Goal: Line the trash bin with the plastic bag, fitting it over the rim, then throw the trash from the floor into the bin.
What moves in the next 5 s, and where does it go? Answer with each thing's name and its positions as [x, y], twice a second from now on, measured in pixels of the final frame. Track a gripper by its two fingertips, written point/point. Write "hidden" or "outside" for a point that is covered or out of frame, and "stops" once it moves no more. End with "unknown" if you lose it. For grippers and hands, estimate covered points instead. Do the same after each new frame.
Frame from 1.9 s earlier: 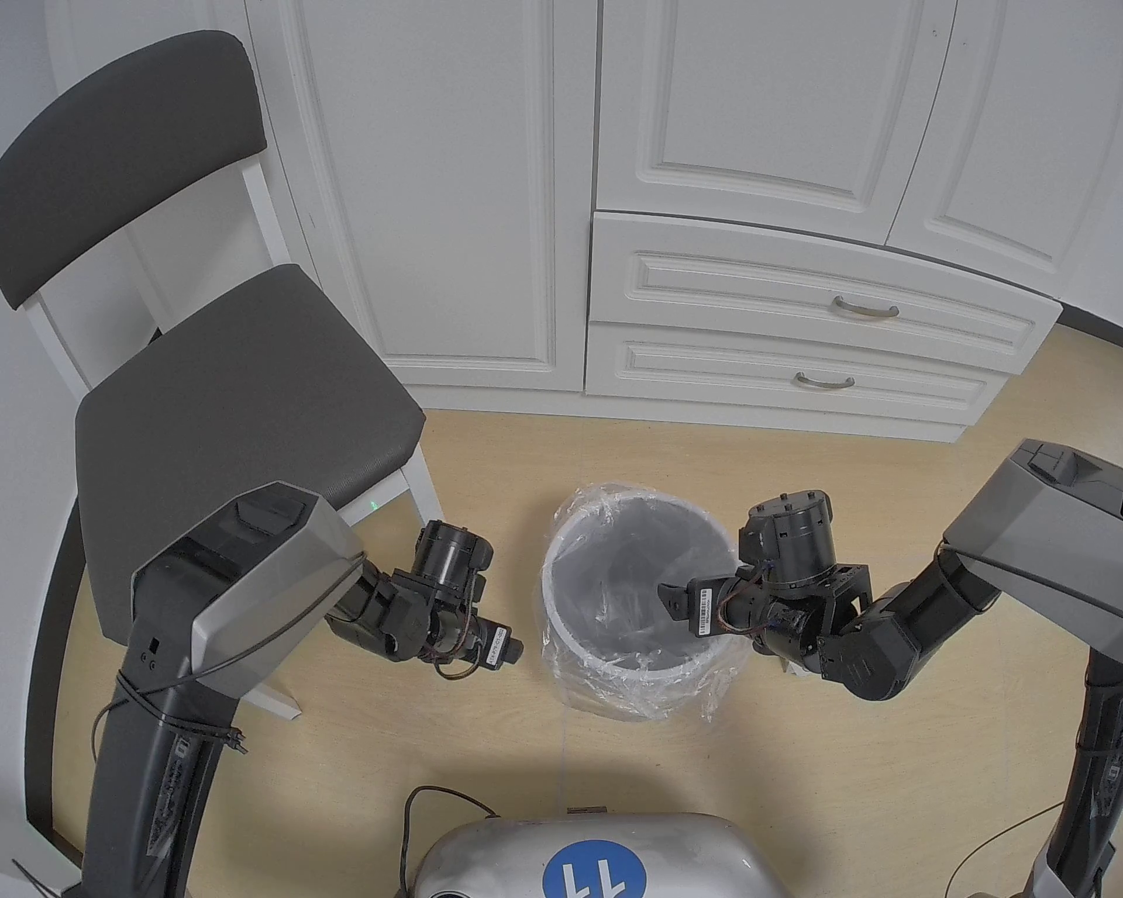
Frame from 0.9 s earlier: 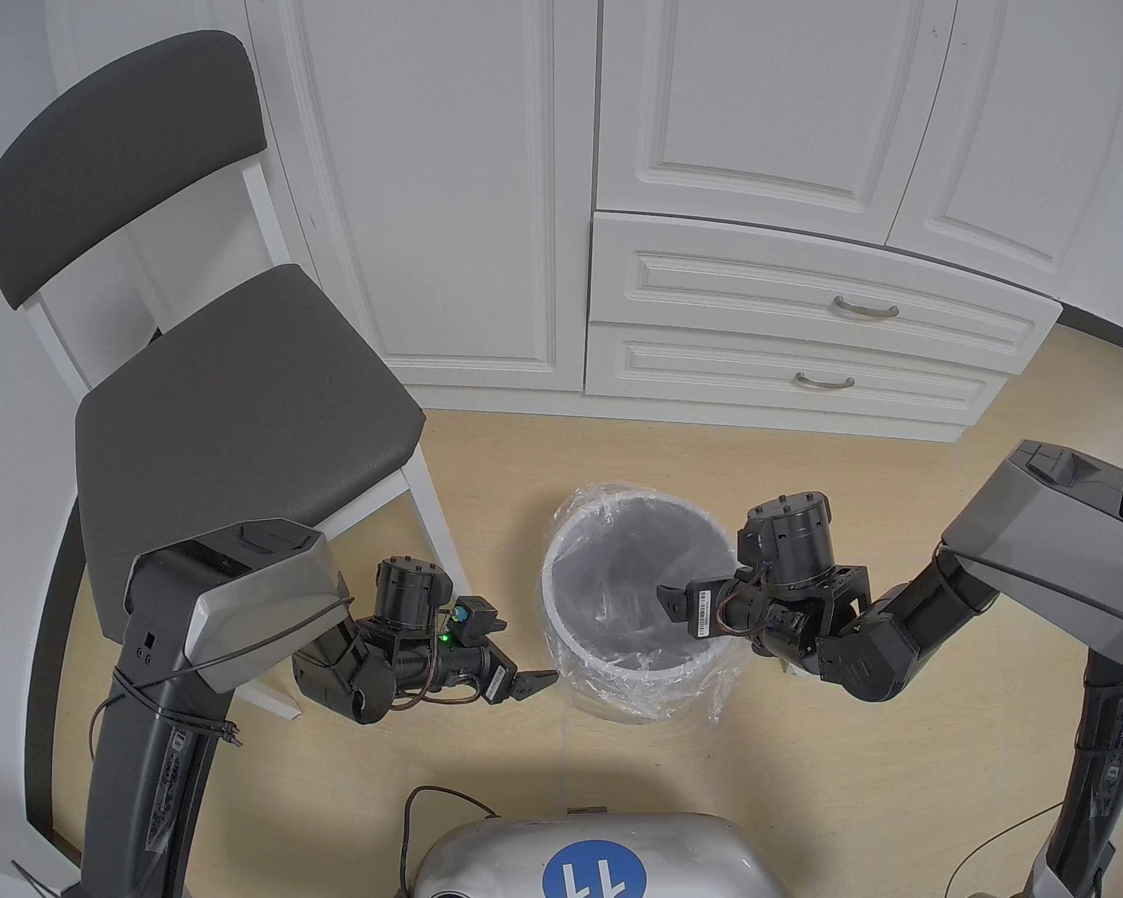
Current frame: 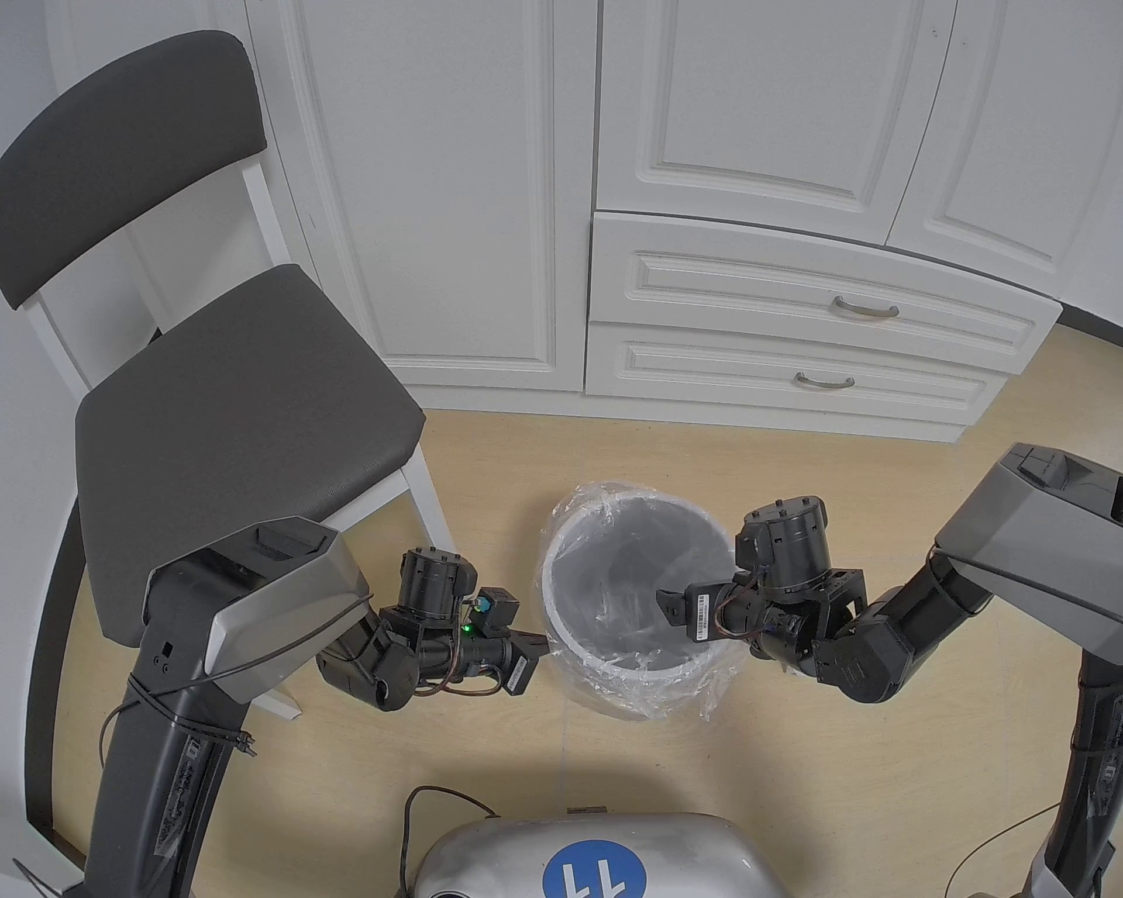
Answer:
robot's left gripper: [550, 641]/[552, 644] [538, 625]/[541, 627] [529, 617]/[575, 664] [551, 613]/[590, 654] [556, 611]/[559, 614] [547, 593]/[549, 595] [551, 608]/[554, 610] [528, 600]/[569, 627] [504, 605]/[558, 643] [473, 620]/[532, 671] [455, 636]/[517, 693]
robot's right gripper: [664, 593]/[746, 582] [675, 588]/[755, 578] [674, 593]/[755, 582] [672, 600]/[753, 589] [673, 601]/[753, 590] [685, 589]/[763, 580] [695, 554]/[771, 554] [703, 494]/[777, 508] [719, 495]/[792, 509] [726, 464]/[795, 488] [714, 447]/[769, 495]

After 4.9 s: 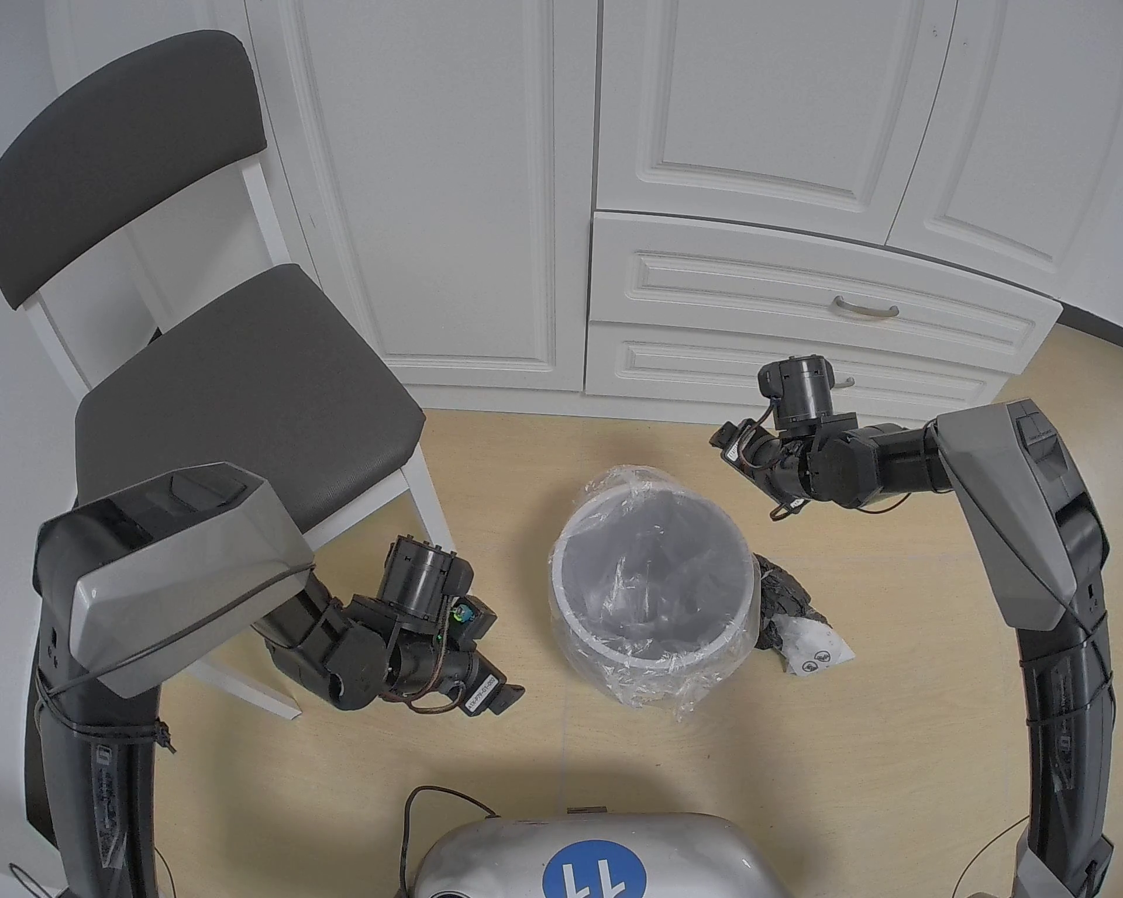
gray round trash bin: [651, 589] [646, 598] [626, 638] stops
clear plastic bag: [654, 591] [649, 596] [626, 638] stops
robot's left gripper: [459, 632]/[520, 688] [442, 633]/[510, 689] [437, 638]/[509, 691] [434, 638]/[509, 688] [417, 608]/[501, 663] [326, 518]/[425, 567] [231, 510]/[332, 538] [187, 456]/[286, 465] [168, 439]/[270, 447] [196, 459]/[306, 473] [207, 467]/[317, 482]
robot's right gripper: [716, 444]/[774, 490] [699, 500]/[754, 544] [688, 547]/[752, 581] [702, 517]/[768, 550] [766, 488]/[841, 492] [855, 502]/[931, 475] [869, 564]/[936, 546] [821, 619]/[885, 615] [793, 619]/[851, 629] [786, 614]/[841, 627] [768, 618]/[823, 621]

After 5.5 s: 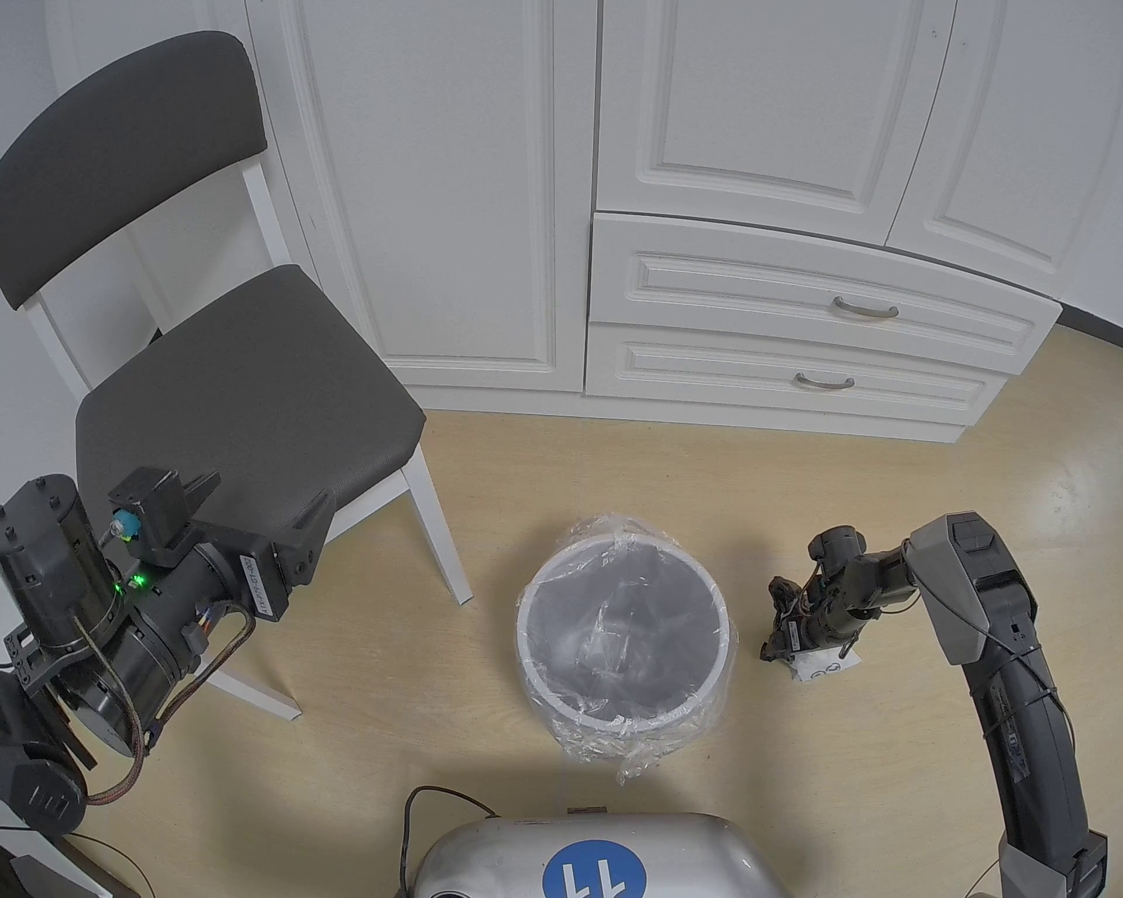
crumpled black and white wrapper: [804, 635] [800, 631] [802, 617] [819, 600] [869, 495] [897, 402] [817, 404] [737, 406] [653, 479] [624, 550] [618, 570]
robot's left gripper: [217, 478]/[327, 495] [219, 479]/[328, 497] [219, 482]/[328, 500] [216, 478]/[325, 496] [189, 449]/[299, 464] [163, 428]/[274, 447] [141, 413]/[251, 429] [118, 388]/[223, 398] [94, 381]/[190, 389] [82, 379]/[179, 394] [29, 372]/[130, 413]
robot's right gripper: [771, 652]/[826, 643] [770, 644]/[825, 636] [797, 628]/[802, 628] [814, 615]/[819, 616] [864, 515]/[868, 517] [890, 425]/[895, 426] [860, 361]/[865, 362] [751, 361]/[758, 362] [640, 501]/[647, 500] [617, 570]/[623, 569] [616, 586]/[622, 585]

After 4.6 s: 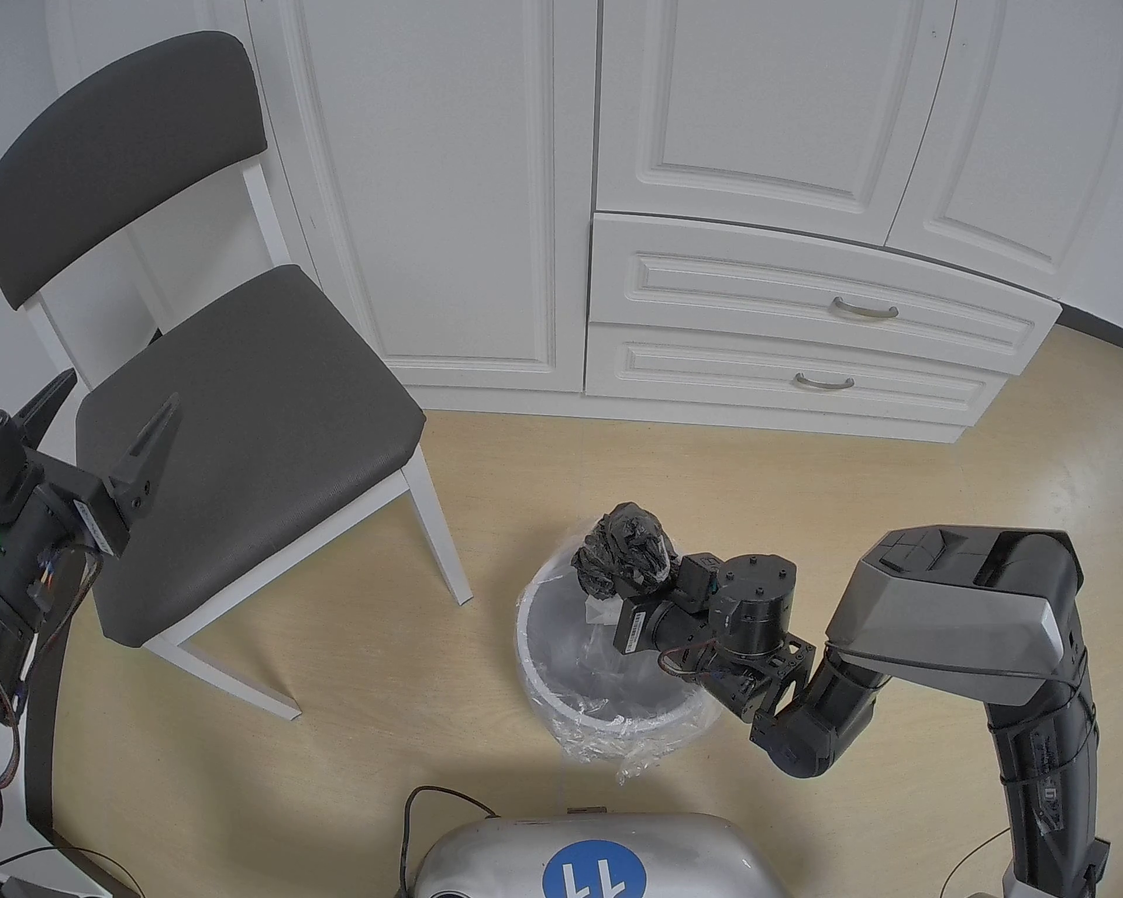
crumpled black and white wrapper: [621, 561] [618, 572] [619, 572] [619, 598] [619, 637] [625, 649] [619, 628] [618, 604] [618, 590] [612, 595] [597, 626]
robot's left gripper: [73, 377]/[172, 401] [23, 372]/[124, 413] [40, 381]/[128, 395] stops
robot's right gripper: [617, 575]/[623, 574] [616, 587]/[622, 586] [616, 582]/[622, 582] [619, 611]/[624, 610] [620, 650]/[626, 649] [626, 667]/[632, 666] [610, 630]/[616, 630] [620, 614]/[626, 615] [629, 595]/[634, 595] [622, 599]/[628, 599] [594, 634]/[600, 634]

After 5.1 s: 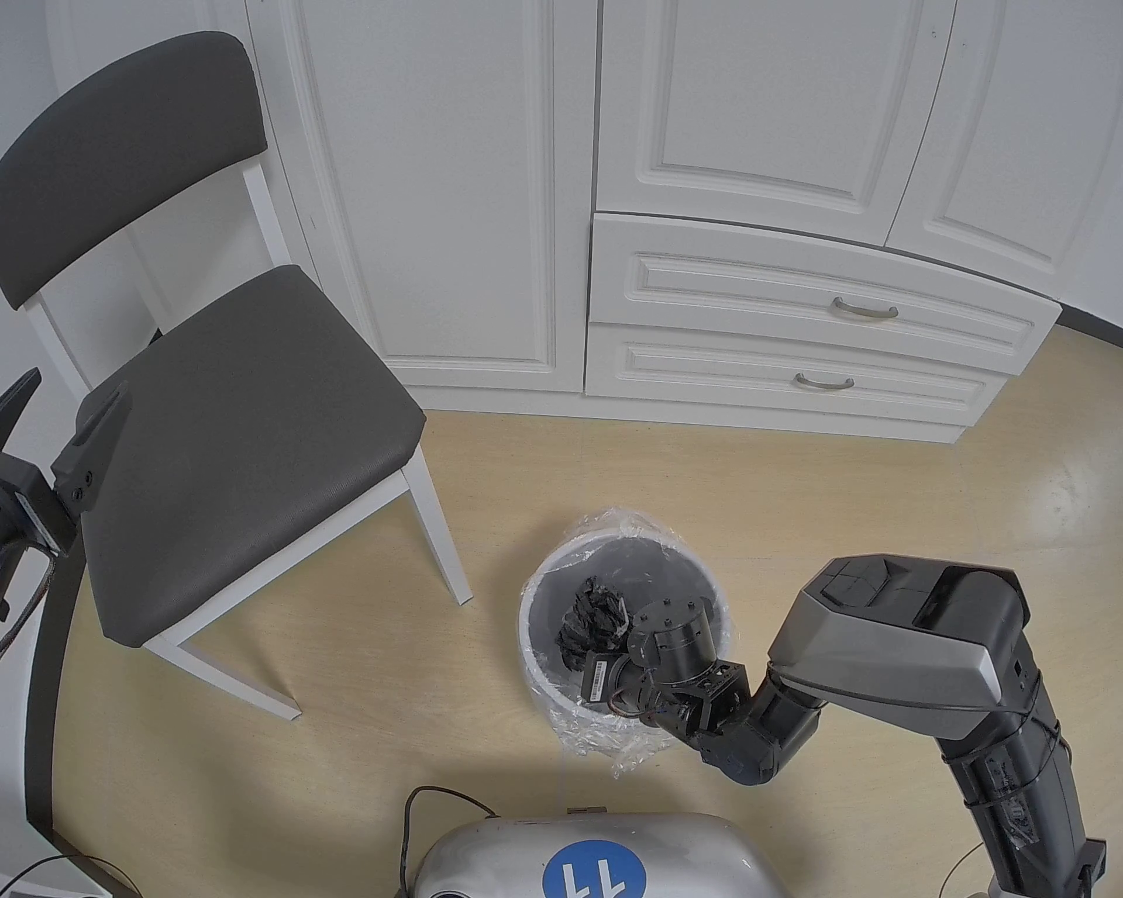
gray round trash bin: [625, 635] [621, 635] [605, 652] [605, 652] [605, 652] [606, 652] [607, 652] [607, 652] [606, 656] stops
clear plastic bag: [625, 637] [621, 638] [605, 656] [605, 656] [606, 656] [608, 656] [609, 655] [609, 655] [607, 660] stops
crumpled black and white wrapper: [593, 633] [588, 651] [583, 660] [591, 636] [582, 640] [577, 655] [577, 663] stops
robot's right gripper: [595, 648]/[601, 648] [590, 669]/[596, 669] [585, 682]/[591, 681] [594, 641]/[600, 640] [590, 653]/[599, 653] [556, 651]/[630, 650] [582, 576]/[658, 583] [630, 537]/[701, 544] [652, 543]/[721, 551] [667, 547]/[733, 557] [637, 522]/[705, 539]

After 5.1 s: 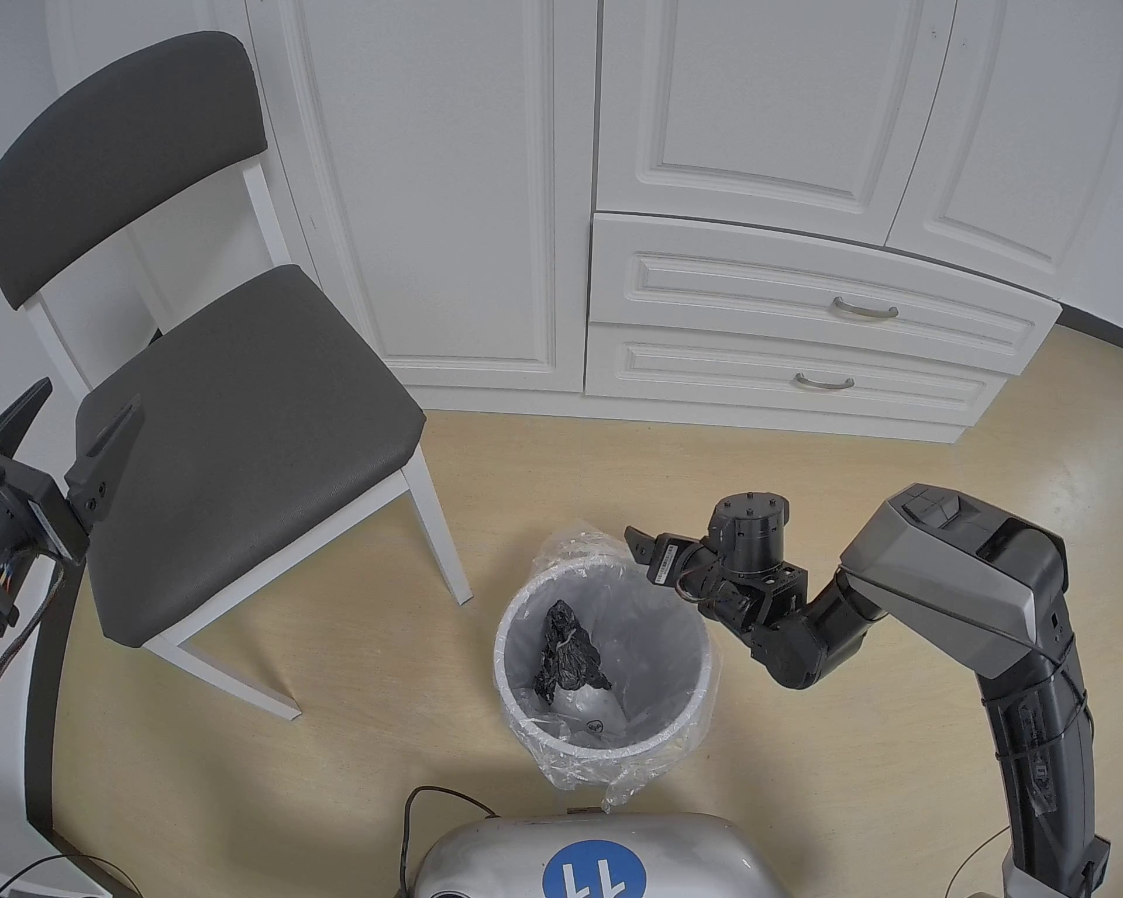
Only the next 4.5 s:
gray round trash bin: [604, 661] [604, 661] [604, 661] [604, 661] [592, 671] [584, 677] stops
clear plastic bag: [605, 665] [605, 666] [605, 666] [605, 666] [594, 675] [586, 681] stops
robot's left gripper: [47, 386]/[135, 402] [47, 386]/[134, 402] [47, 386]/[135, 402] [47, 386]/[135, 402] [47, 386]/[135, 402] [48, 387]/[135, 403] [65, 406]/[155, 430] [134, 521]/[228, 573] [127, 547]/[217, 584] [83, 528]/[171, 553]
robot's right gripper: [631, 531]/[700, 544] [617, 566]/[687, 569] [615, 544]/[683, 554] [630, 534]/[695, 546] [642, 552]/[706, 564] [653, 562]/[716, 575] [674, 551]/[738, 564] [723, 532]/[797, 524] [856, 493]/[930, 486] [973, 474]/[1039, 483]

